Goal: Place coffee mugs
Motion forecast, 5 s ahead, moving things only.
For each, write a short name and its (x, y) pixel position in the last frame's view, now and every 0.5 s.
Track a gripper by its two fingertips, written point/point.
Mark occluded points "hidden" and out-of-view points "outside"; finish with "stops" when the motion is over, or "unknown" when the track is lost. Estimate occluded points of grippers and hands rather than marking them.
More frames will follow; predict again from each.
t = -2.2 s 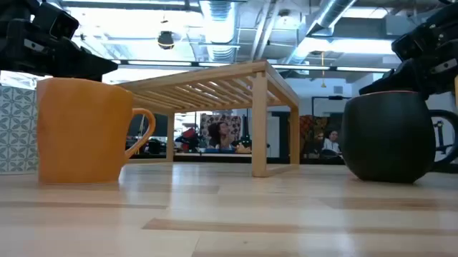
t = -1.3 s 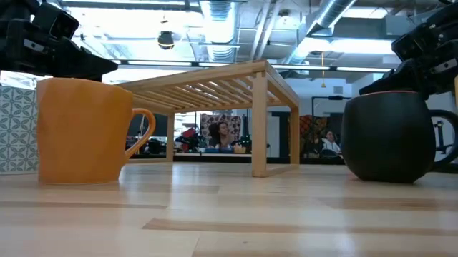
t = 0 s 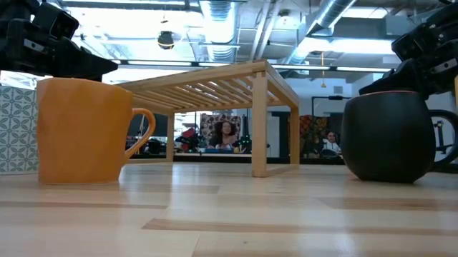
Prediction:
robot's right gripper: (361, 94)/(359, 94) (361, 94)/(359, 94) (361, 94)/(359, 94) (361, 94)/(359, 94) (361, 94)/(359, 95) (361, 94)/(359, 95) (361, 94)/(359, 94) (361, 94)/(359, 95) (361, 94)/(359, 95) (361, 94)/(359, 94) outside

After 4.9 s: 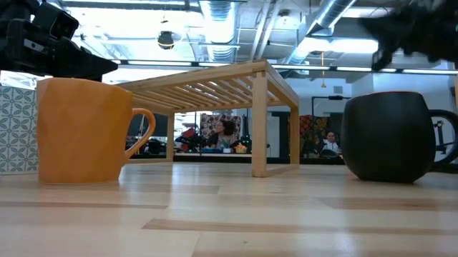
red mug: hidden hidden hidden hidden hidden hidden (322, 60) (290, 38) (281, 57) (276, 60) (276, 61)
robot's right gripper: (360, 17)/(358, 20) (310, 20)/(311, 22) (341, 96)/(355, 95) (347, 120)/(361, 118) (349, 138)/(361, 134) (360, 123)/(361, 122) (310, 34)/(311, 35) (281, 36)/(281, 37) (276, 51)/(277, 51) (270, 53)/(271, 54) (266, 51)/(268, 53)

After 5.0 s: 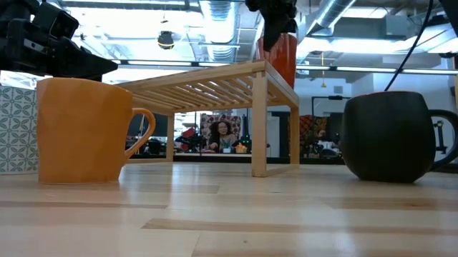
black rounded mug: (396, 136) (396, 136) (396, 136) (396, 136) (396, 136) (396, 136) (396, 136) (396, 136) (394, 107) (355, 48) (269, 11)
robot's right gripper: (266, 51)/(268, 53) (261, 46)/(266, 52) (258, 8)/(264, 18) outside (344, 3)/(335, 16) (379, 62)/(371, 70) (374, 101)/(368, 104) (379, 133)/(370, 131) (382, 128)/(381, 128) (333, 26)/(332, 28) (272, 27)/(272, 28)

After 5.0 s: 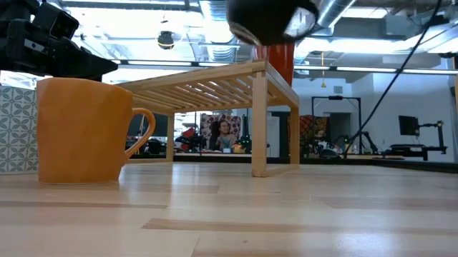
black rounded mug: (269, 11) (268, 22) (266, 33) (264, 38) stops
robot's left gripper: (115, 67)/(115, 67) (115, 67)/(115, 67) (116, 69)/(116, 69) (116, 69)/(116, 69) (116, 69)/(116, 69) (116, 69)/(116, 69) (116, 69)/(116, 69) (116, 69)/(116, 69) (116, 69)/(116, 69) (114, 22)/(114, 22) (124, 7)/outside
robot's right gripper: (272, 27)/(272, 28) (276, 48)/(277, 48) (265, 53)/(267, 54) (256, 52)/(259, 54) (254, 44)/(259, 47) (264, 7)/(268, 14) (303, 7)/(305, 13) outside/(322, 6) (323, 17)/(322, 27) (321, 24)/(320, 34) (321, 24)/(319, 34)

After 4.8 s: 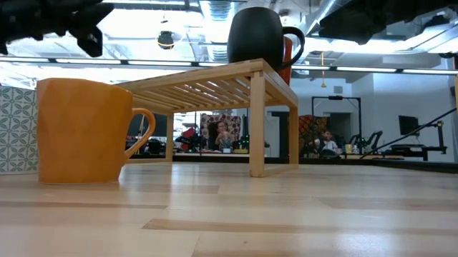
orange mug: (90, 131) (90, 131) (90, 131) (98, 124) (137, 89) (176, 55) (203, 39) (212, 50) (221, 62) (228, 67) (228, 67)
robot's left gripper: (113, 6)/outside (125, 2)/outside (117, 85)/(102, 77) (107, 123)/(93, 125) (98, 89)/(98, 88) (165, 6)/(165, 6) (202, 49)/(202, 49) (215, 62)/(215, 62) (216, 63)/(217, 63) (218, 62)/(221, 61) (213, 40)/(216, 39)
robot's right gripper: (321, 24)/(319, 34) (321, 26)/(320, 35) (321, 26)/(320, 35) (321, 26)/(320, 36) (321, 26)/(320, 35) (319, 30)/(318, 39) (312, 39)/(312, 46) stops

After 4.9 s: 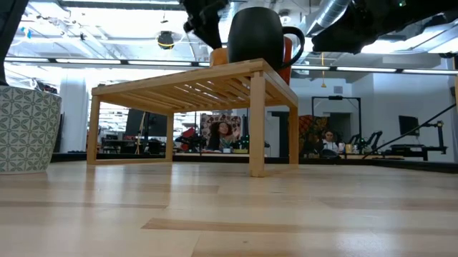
green and white patterned mug: (16, 130) (16, 130) (16, 130) (16, 130) (16, 130) (16, 130) (16, 130) (27, 123) (81, 89) (136, 55) (184, 32)
robot's left gripper: (215, 47)/(218, 47) (191, 13)/(193, 9) (144, 17)/(140, 10) (69, 56)/(60, 48) (43, 77)/(33, 74) (43, 82)/(33, 79) (39, 98)/(32, 96) (32, 120)/(30, 121) (35, 75)/(34, 75) outside (188, 16)/(188, 16)

